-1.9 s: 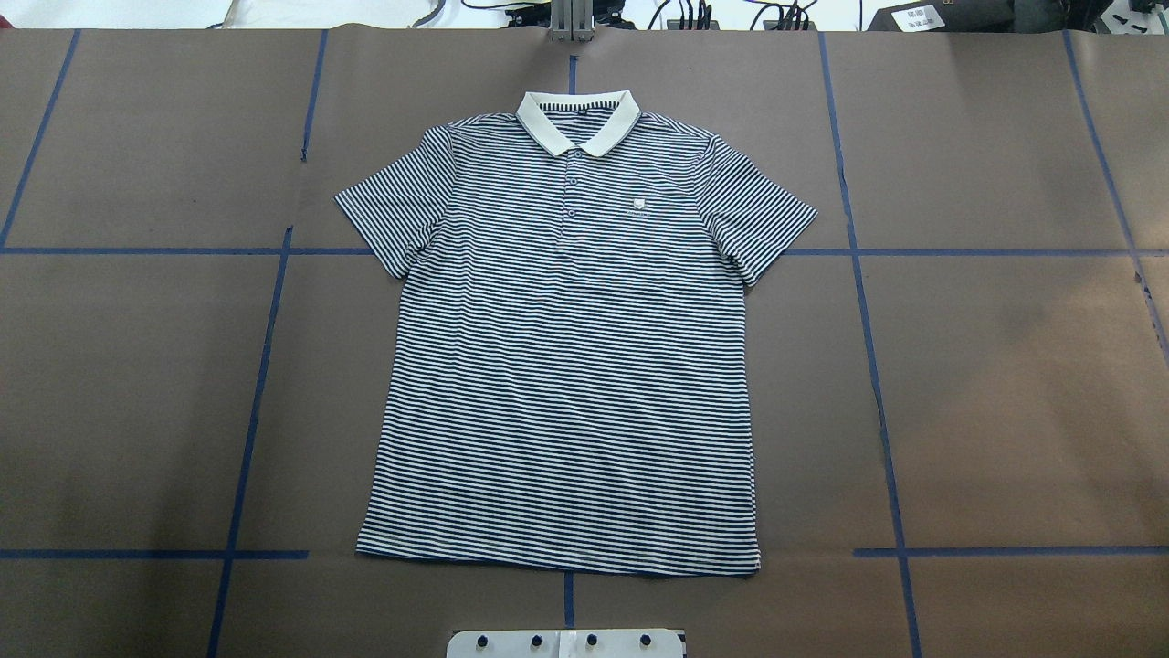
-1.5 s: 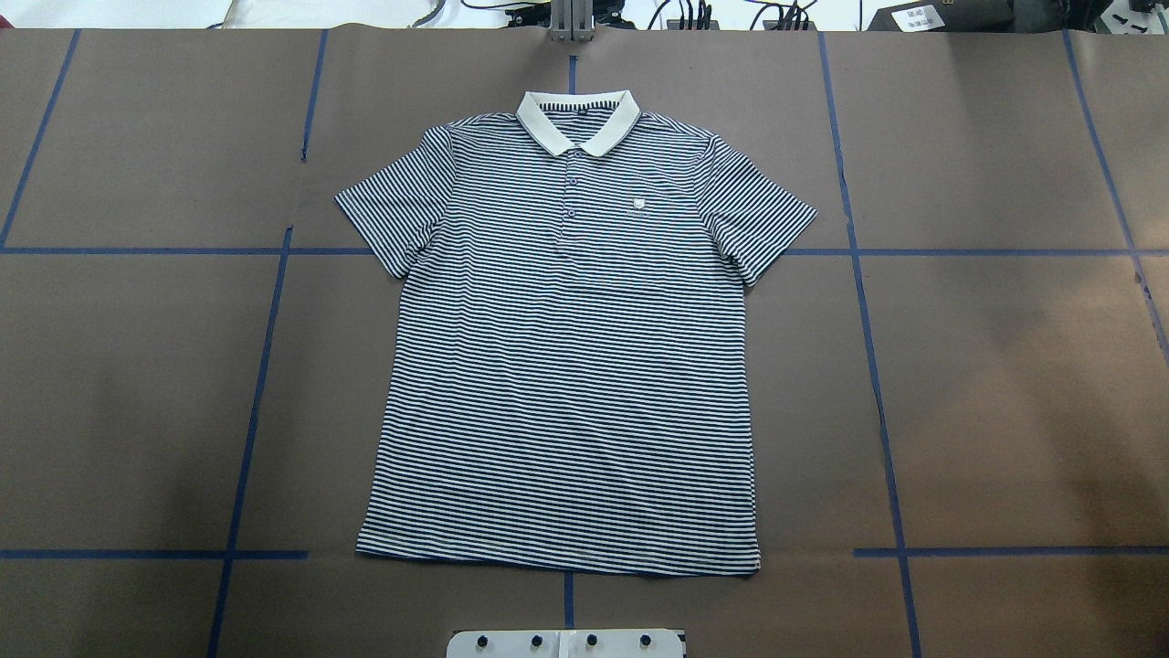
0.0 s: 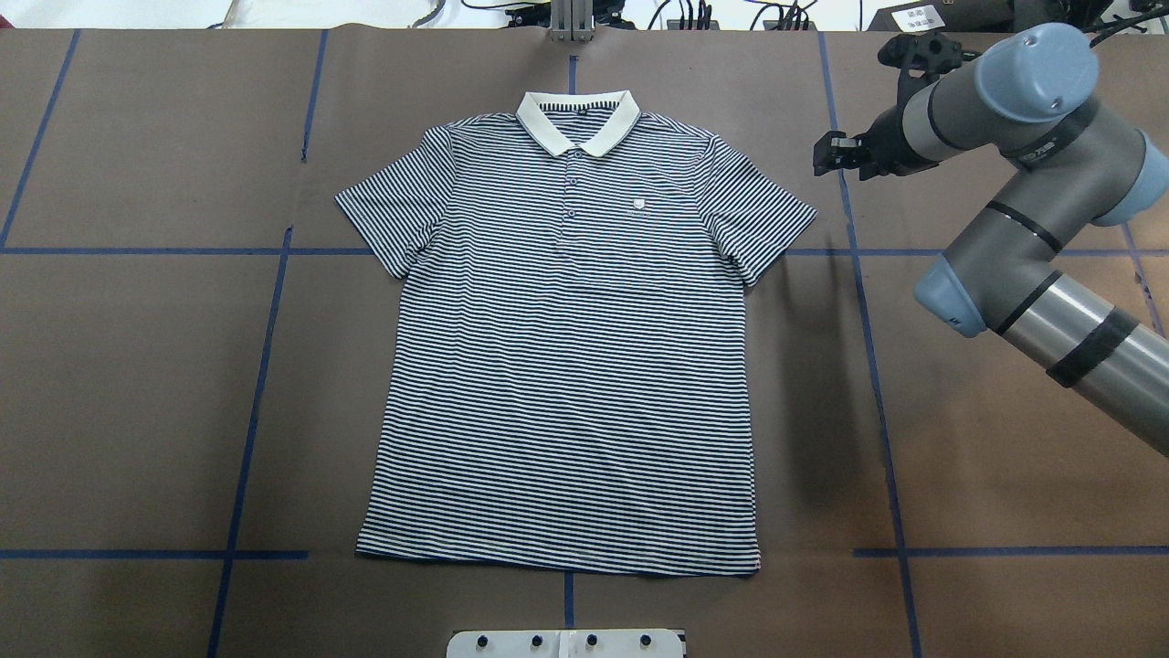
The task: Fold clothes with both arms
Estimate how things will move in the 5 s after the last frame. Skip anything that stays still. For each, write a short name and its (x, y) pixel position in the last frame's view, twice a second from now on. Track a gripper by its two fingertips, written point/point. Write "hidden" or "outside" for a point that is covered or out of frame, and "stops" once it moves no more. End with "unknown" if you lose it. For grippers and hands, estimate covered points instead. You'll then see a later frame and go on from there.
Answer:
robot's left gripper: outside outside outside outside outside outside outside outside outside outside (58, 107)/(103, 114)
robot's right gripper: (816, 169)/(859, 174) (794, 196)/(829, 198) (788, 207)/(821, 208) (791, 210)/(823, 211) (801, 208)/(803, 209) (788, 195)/(788, 195) (703, 185)/(703, 186) (611, 195)/(617, 198) (586, 192)/(623, 202) (691, 158)/(761, 159) (851, 156)/(920, 147)

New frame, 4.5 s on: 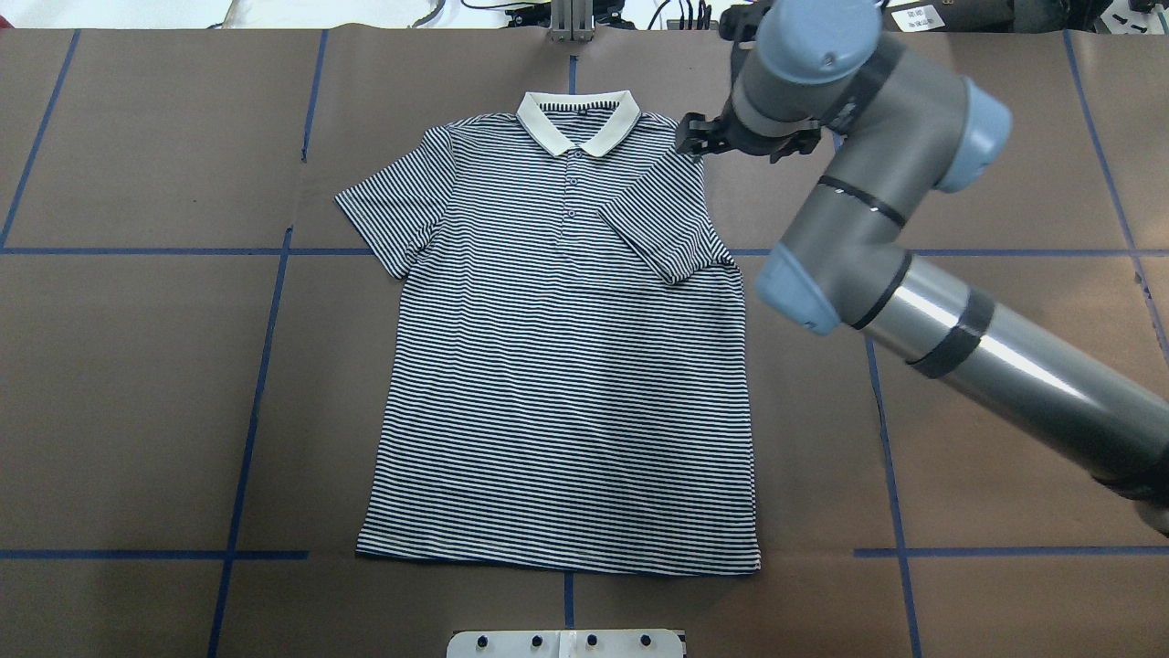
robot's left gripper: outside (72, 109)/(117, 115) (252, 141)/(291, 140) (301, 156)/(338, 157) (325, 188)/(358, 189) (333, 196)/(360, 196) (357, 190)/(357, 190) (415, 179)/(416, 179) (492, 201)/(494, 201) (504, 199)/(513, 198) (470, 203)/(532, 204)
robot's right gripper: (702, 156)/(772, 156) (858, 158)/(926, 149) (908, 174)/(972, 166) (914, 173)/(979, 165) (916, 175)/(981, 167) (916, 176)/(981, 168) (916, 176)/(981, 168) (917, 176)/(981, 168) (917, 176)/(982, 168) (913, 173)/(978, 166) (887, 181)/(952, 176)

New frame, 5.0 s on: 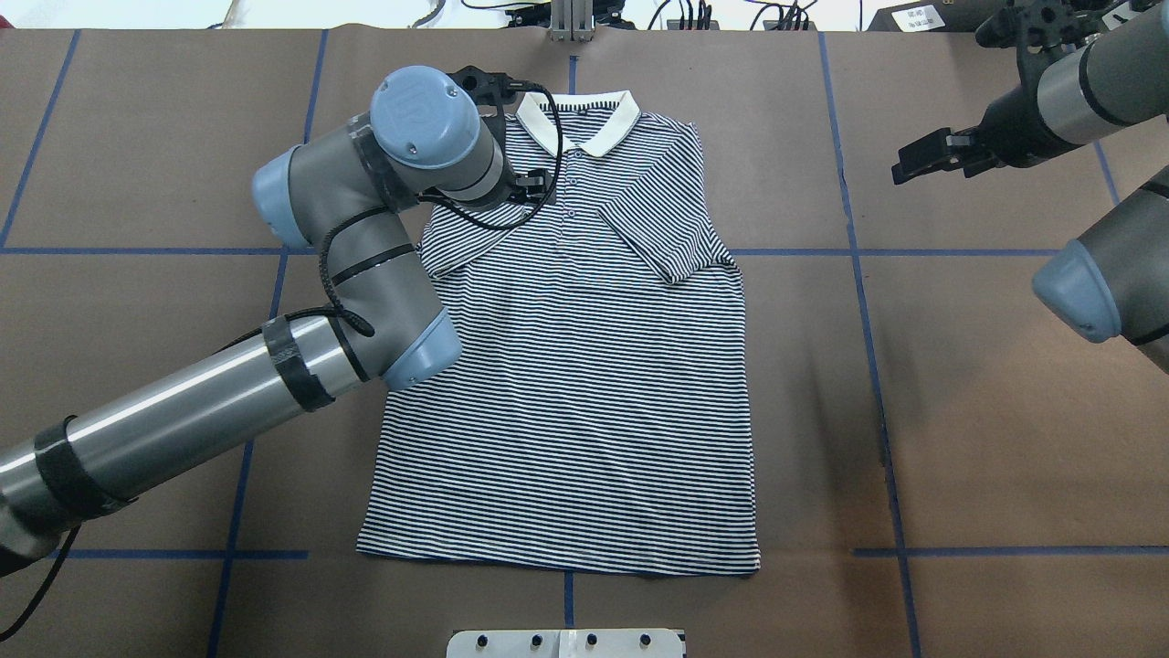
robot's left gripper: (473, 202)/(533, 203) (429, 252)/(497, 258) (417, 364)/(486, 370) (395, 485)/(460, 482) (360, 523)/(413, 520) (347, 534)/(395, 532) (348, 538)/(393, 537) (349, 543)/(394, 541) stops
robot's right gripper: (891, 179)/(956, 173) (815, 264)/(882, 270) (770, 412)/(839, 427) (758, 504)/(824, 519) (755, 521)/(822, 536) stops

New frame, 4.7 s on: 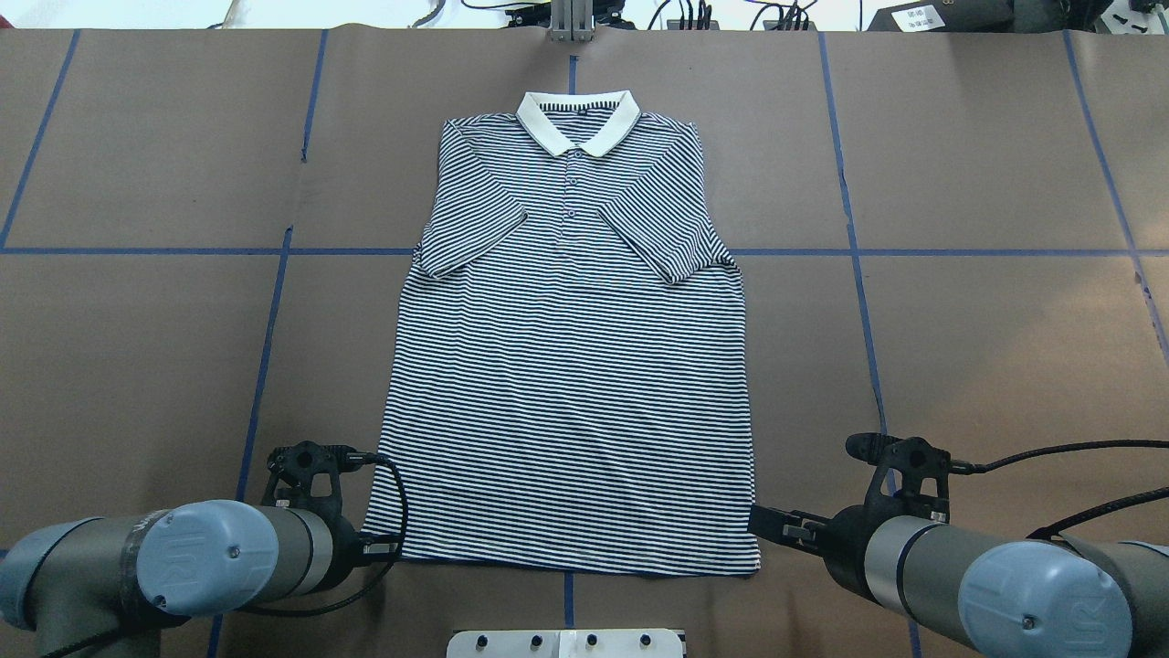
striped polo shirt: (568, 349) (568, 349) (568, 349) (568, 349) (568, 349) (568, 349) (568, 349) (569, 350) (570, 397) (571, 400) (570, 370)
robot's left gripper: (356, 547)/(390, 546) (360, 548)/(387, 547) (375, 548)/(375, 548) (381, 548)/(381, 548) (382, 549)/(383, 549) (382, 549)/(383, 549) (382, 549)/(383, 549) (383, 549)/(384, 549) (351, 591)/(351, 591) (330, 590)/(331, 590) (325, 408)/(325, 408)
robot's right gripper: (755, 515)/(824, 531) (755, 516)/(824, 532) (754, 518)/(822, 534) (744, 542)/(806, 560) (727, 553)/(763, 565) (732, 554)/(768, 566) (741, 560)/(762, 567) (755, 561)/(756, 561) (790, 578)/(791, 578) (843, 595)/(844, 595) (796, 402)/(796, 402)

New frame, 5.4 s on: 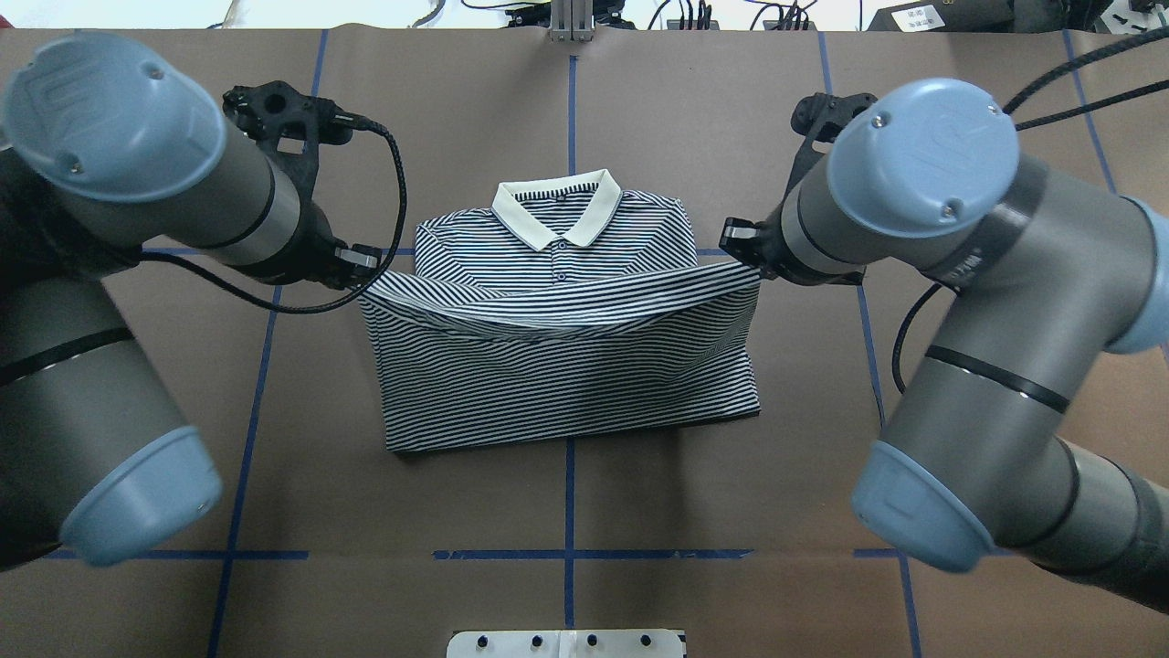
robot's left gripper: (340, 277)/(340, 277) (366, 214)/(366, 214) (376, 215)/(376, 215) (376, 218)/(378, 218) (357, 209)/(404, 218) (332, 265)/(397, 279) (344, 368)/(405, 369) (381, 408)/(410, 407) (388, 412)/(414, 411) (402, 411)/(403, 411) (373, 374)/(374, 374)
robot's right gripper: (764, 268)/(765, 268) (705, 211)/(705, 211) (698, 209)/(699, 209) (718, 195)/(718, 195) (700, 193)/(737, 200) (707, 191)/(774, 194) (713, 194)/(780, 197) stops

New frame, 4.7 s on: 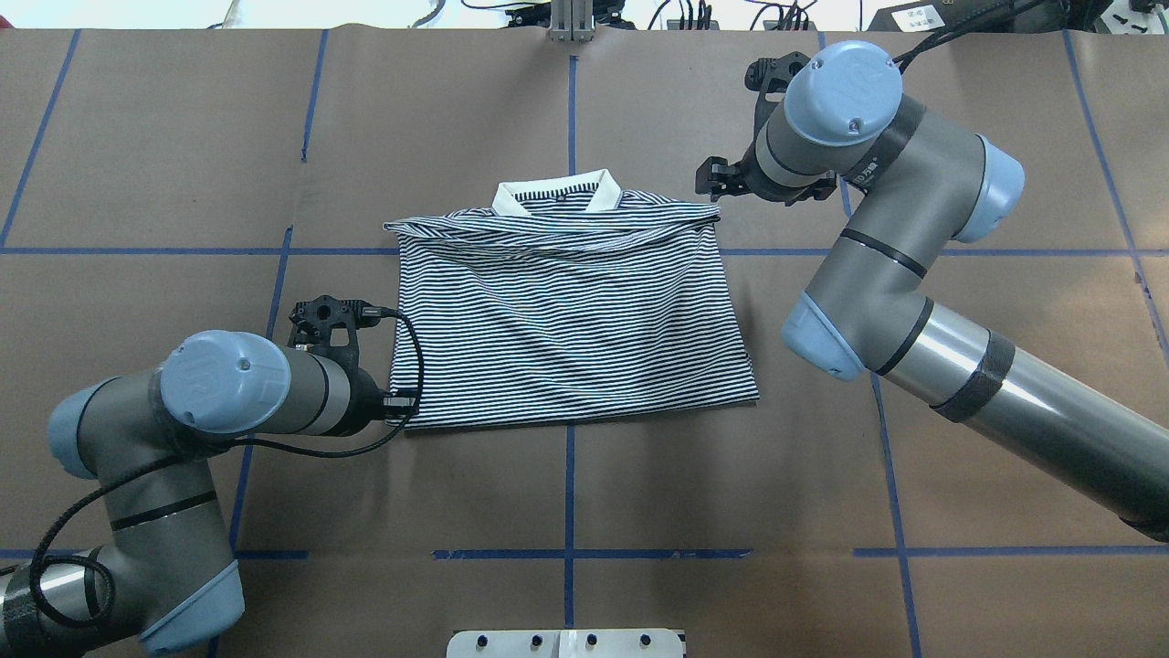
striped polo shirt: (564, 309) (546, 296) (503, 266) (460, 235) (451, 228) (451, 228) (451, 228) (451, 228) (451, 228) (498, 242) (544, 265)
robot's left gripper: (399, 408)/(400, 408) (350, 340)/(350, 340) (320, 208)/(321, 208) (322, 118)/(323, 118) (291, 104)/(329, 119) (275, 101)/(332, 123) (274, 101)/(332, 124) (276, 102)/(334, 125) (278, 101)/(335, 124) (290, 104)/(348, 125) (297, 113)/(354, 134)
robot's right gripper: (715, 195)/(782, 199) (717, 200)/(785, 204) (718, 201)/(785, 207) (714, 199)/(782, 207) (665, 202)/(724, 221) (579, 191)/(614, 212) (559, 193)/(592, 214) (563, 195)/(597, 214) (577, 200)/(582, 203) (629, 233)/(631, 234) (683, 289)/(685, 290)

